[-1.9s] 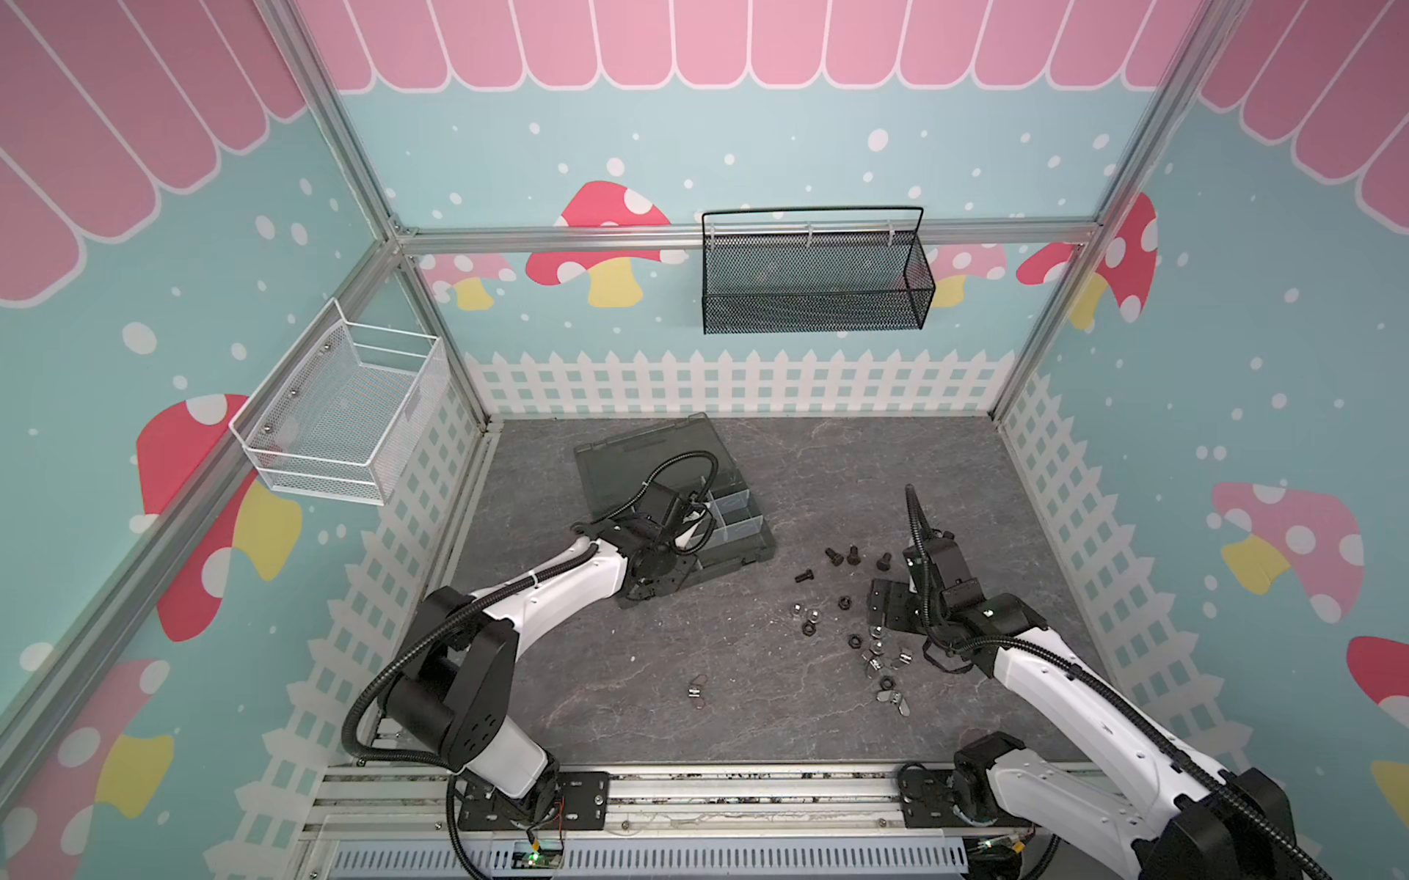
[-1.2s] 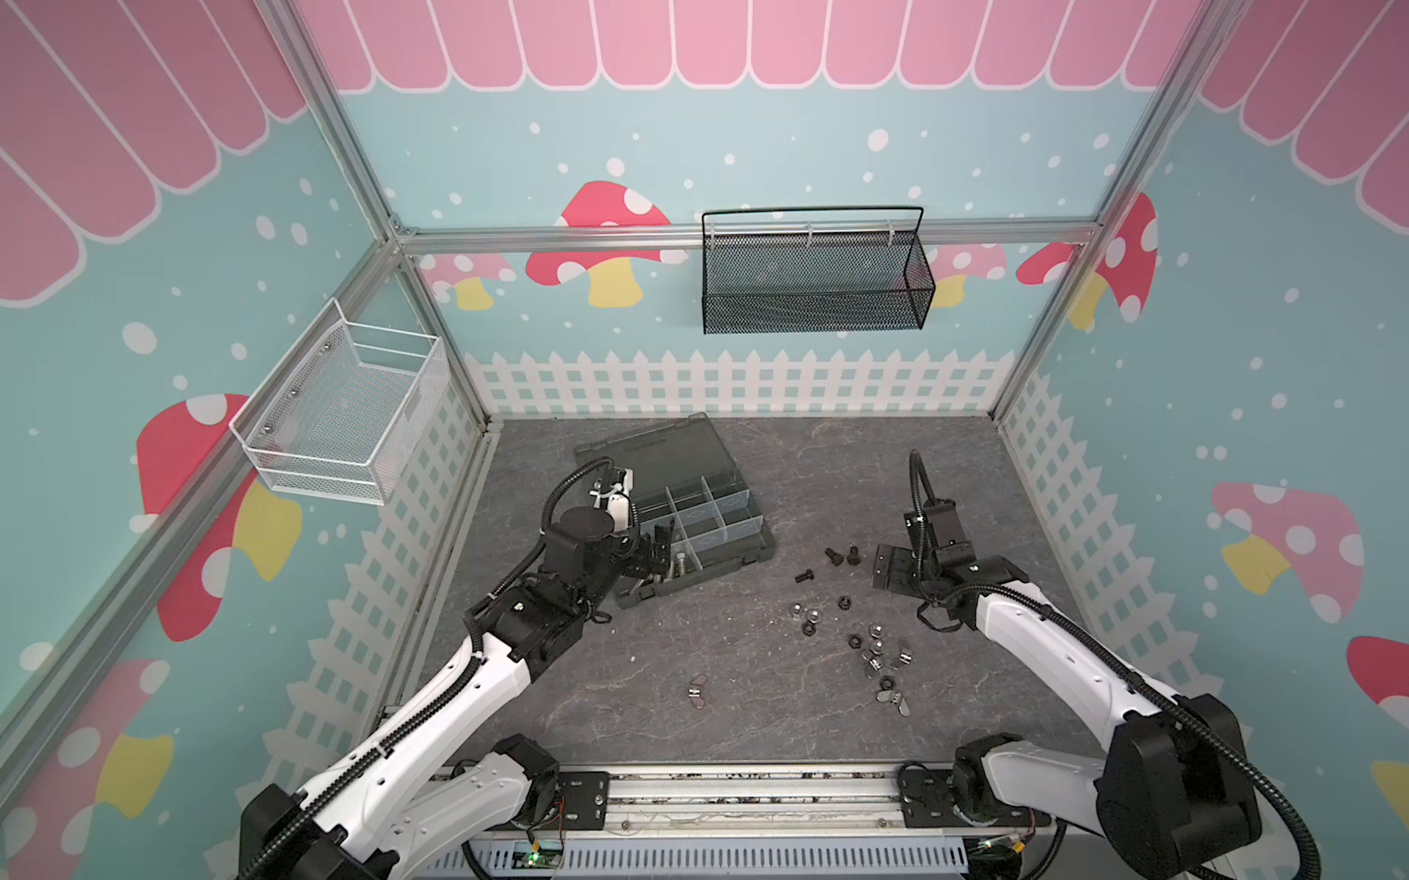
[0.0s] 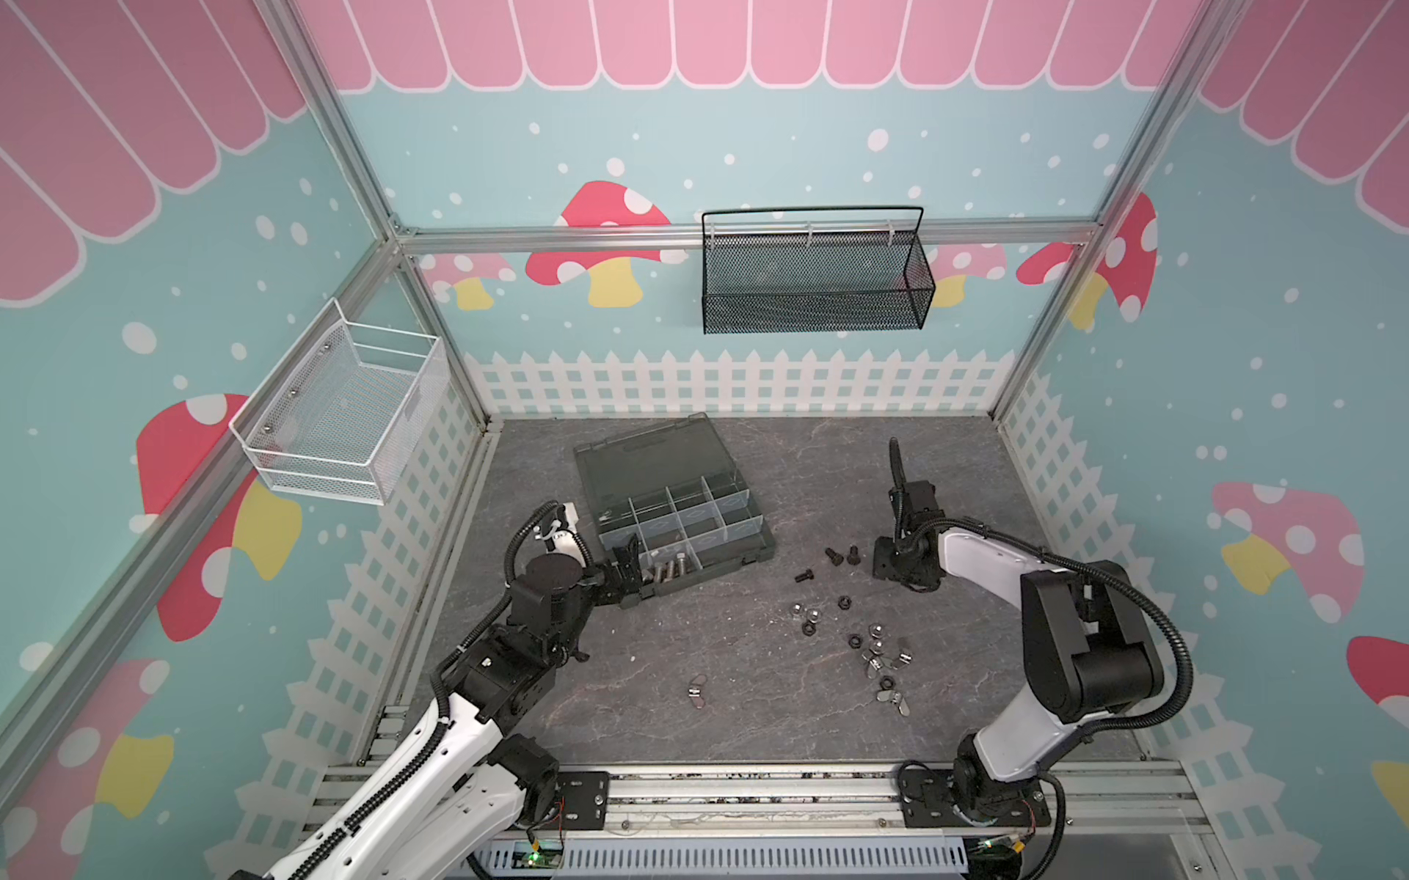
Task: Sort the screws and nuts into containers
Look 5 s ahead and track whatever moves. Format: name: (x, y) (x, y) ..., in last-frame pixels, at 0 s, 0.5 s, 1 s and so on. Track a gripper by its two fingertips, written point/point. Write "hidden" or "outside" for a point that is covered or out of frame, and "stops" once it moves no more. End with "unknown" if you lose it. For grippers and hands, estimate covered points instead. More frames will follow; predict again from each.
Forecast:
robot's right gripper: (877, 567)/(905, 572) (874, 564)/(892, 567) (876, 562)/(887, 564) (846, 545)/(858, 546) (768, 525)/(779, 524) (746, 543)/(756, 540) (740, 537)/(760, 532) (780, 518)/(804, 513) (853, 545)/(879, 545) (847, 555)/(869, 555) (848, 554)/(868, 554)

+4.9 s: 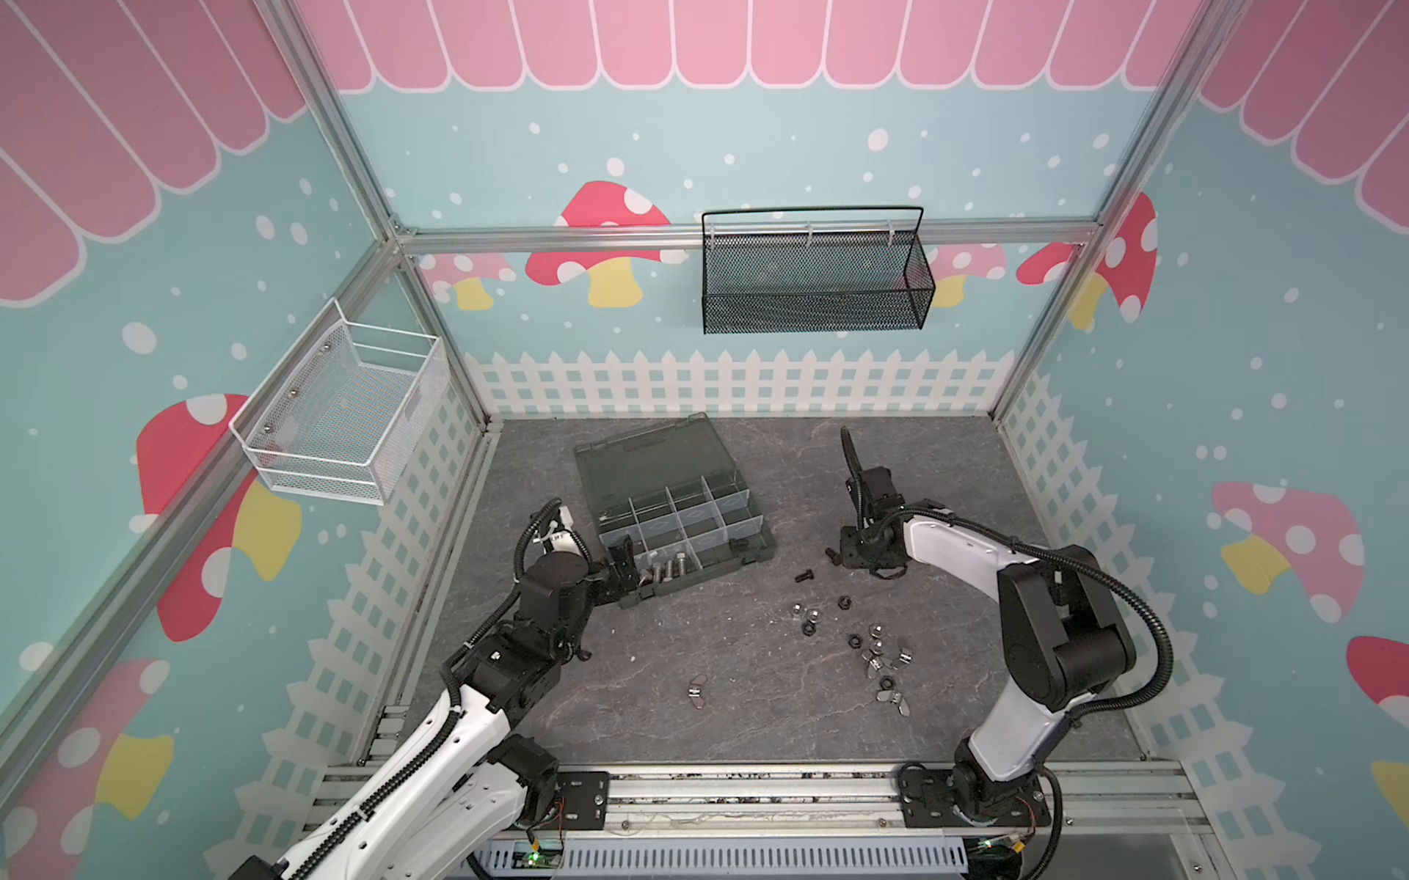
robot's right gripper: (850, 555)/(869, 555) (845, 557)/(862, 557) (846, 557)/(857, 557) (845, 534)/(856, 534) (799, 520)/(810, 519) (743, 525)/(753, 523) (740, 538)/(750, 536) (741, 534)/(760, 529) (795, 537)/(821, 533) (820, 553)/(848, 550) (820, 558)/(846, 555)

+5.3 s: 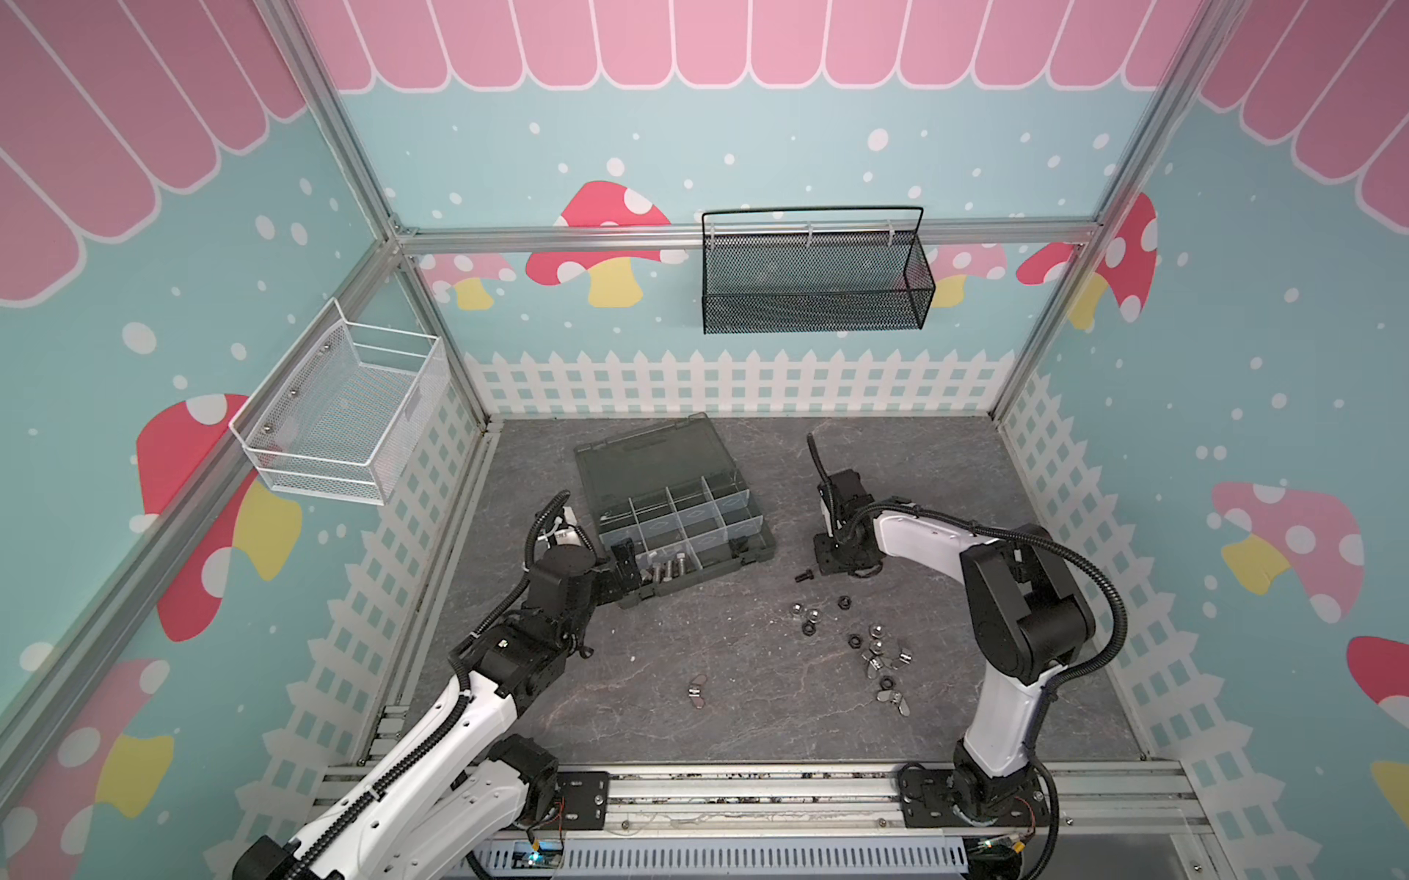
robot's left gripper: (574, 558)/(629, 543) (574, 559)/(629, 543) (574, 556)/(629, 541) (577, 557)/(633, 542) (582, 558)/(636, 543) (581, 557)/(635, 542) (578, 559)/(633, 543) (600, 552)/(653, 540) (702, 533)/(756, 540) (787, 524)/(828, 545) (791, 557)/(817, 580)
robot's right gripper: (821, 563)/(844, 560) (824, 562)/(837, 560) (823, 558)/(833, 557) (795, 535)/(805, 534) (736, 541)/(745, 539) (719, 548)/(728, 546) (717, 546)/(736, 540) (764, 546)/(797, 540) (828, 561)/(883, 564) (855, 564)/(912, 573) (859, 564)/(916, 575)

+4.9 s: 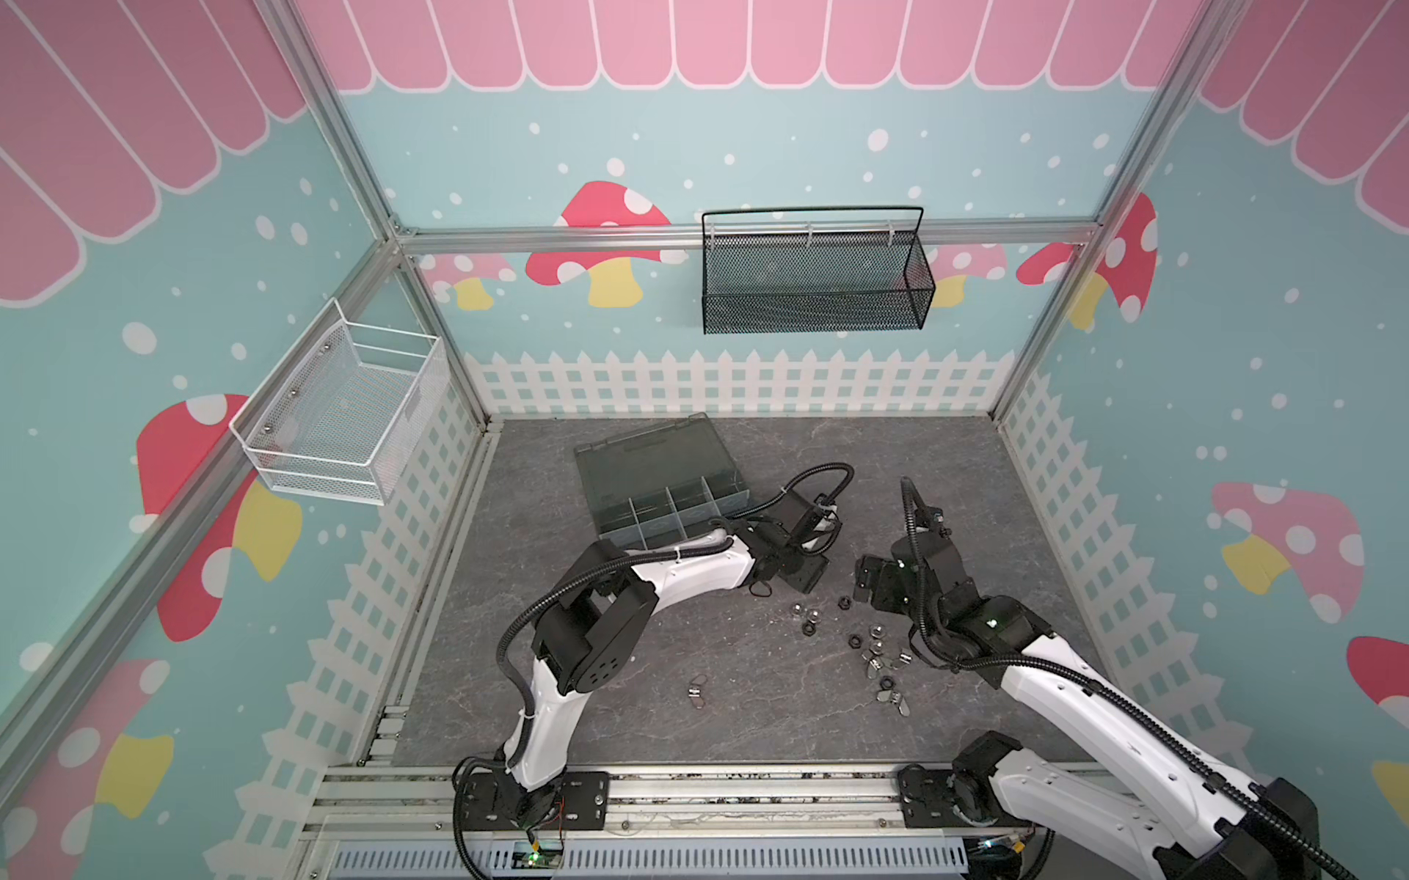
robot's left gripper: (794, 549)/(822, 571) (788, 564)/(809, 587) (796, 562)/(813, 582) (800, 566)/(813, 582) (806, 573)/(812, 580) (800, 578)/(805, 584) (789, 556)/(794, 560) (724, 533)/(730, 537) (725, 531)/(730, 535) (721, 539)/(726, 542) (713, 541)/(728, 552)

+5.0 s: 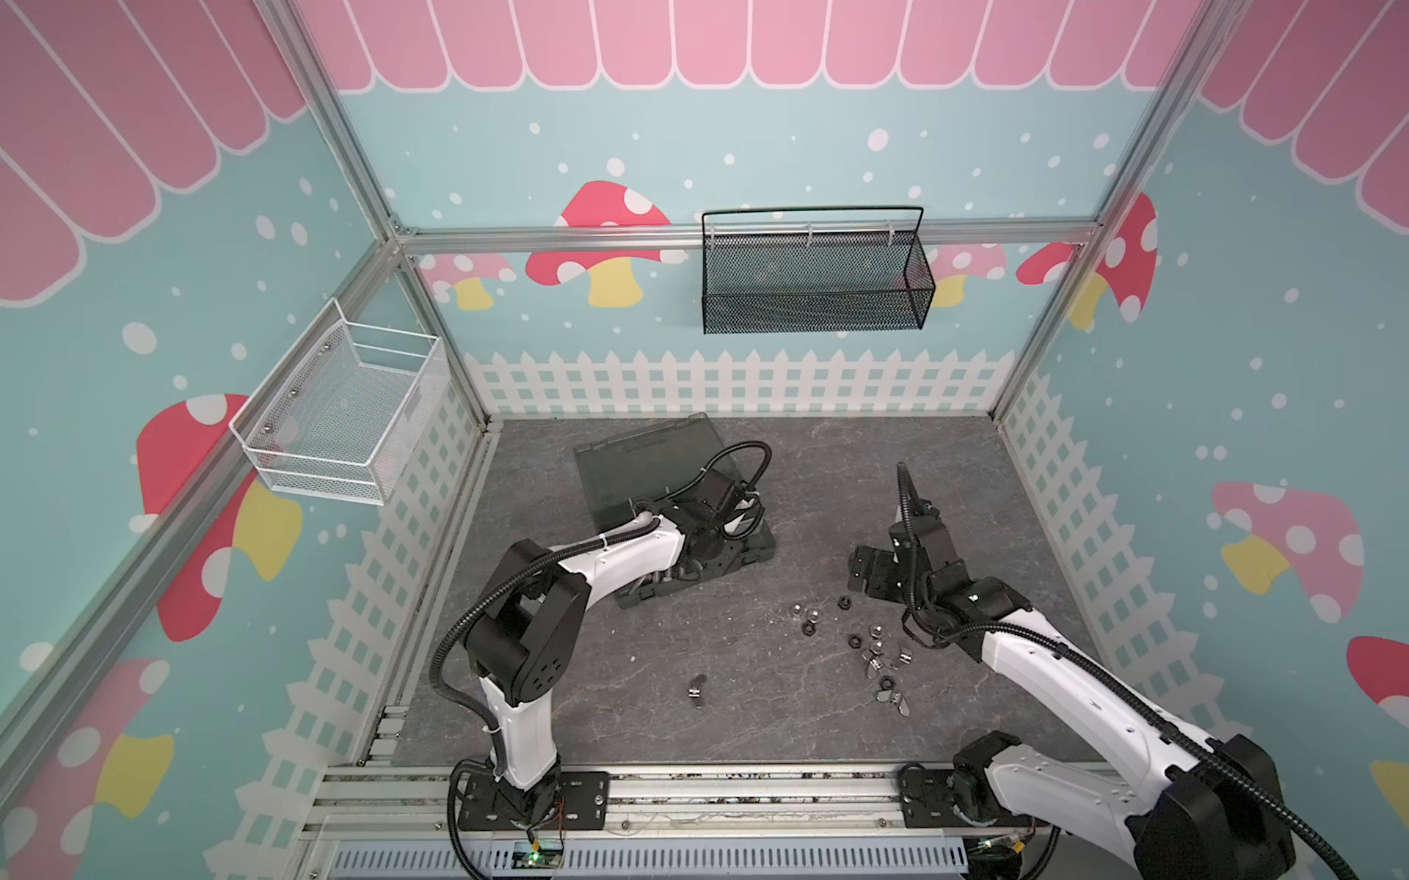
robot's left gripper: (713, 541)/(728, 552) (710, 528)/(729, 540) (674, 569)/(726, 590) (640, 636)/(699, 649) (642, 658)/(698, 672) (674, 681)/(706, 693) (682, 683)/(705, 691) (678, 687)/(693, 692) (681, 689)/(687, 691) (684, 602)/(690, 603) (648, 528)/(654, 527)

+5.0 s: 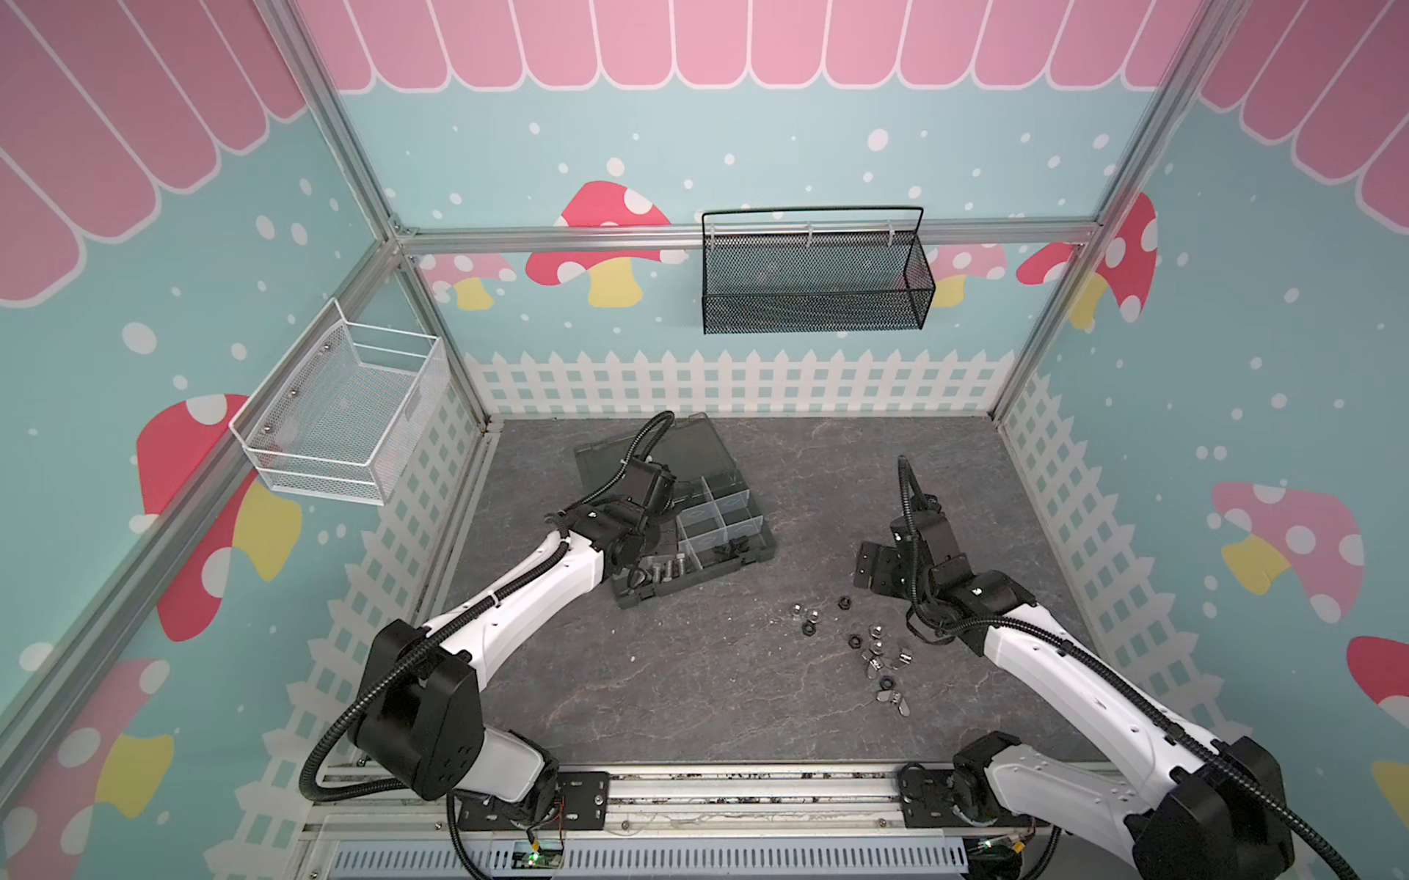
robot's left gripper: (652, 529)/(658, 529) (626, 526)/(632, 526) (620, 528)/(630, 526) (619, 535)/(634, 532) (685, 537)/(718, 539) (734, 561)/(767, 570) (837, 623)/(864, 652) (892, 668)/(901, 707) (898, 680)/(897, 713) (902, 690)/(899, 715) (897, 706)/(894, 727)
robot's right gripper: (860, 556)/(916, 567) (858, 555)/(914, 565) (857, 557)/(913, 567) (857, 558)/(913, 568) (872, 561)/(926, 578) (884, 579)/(937, 600) (921, 583)/(969, 616) (928, 578)/(972, 613) (944, 579)/(988, 615) stops

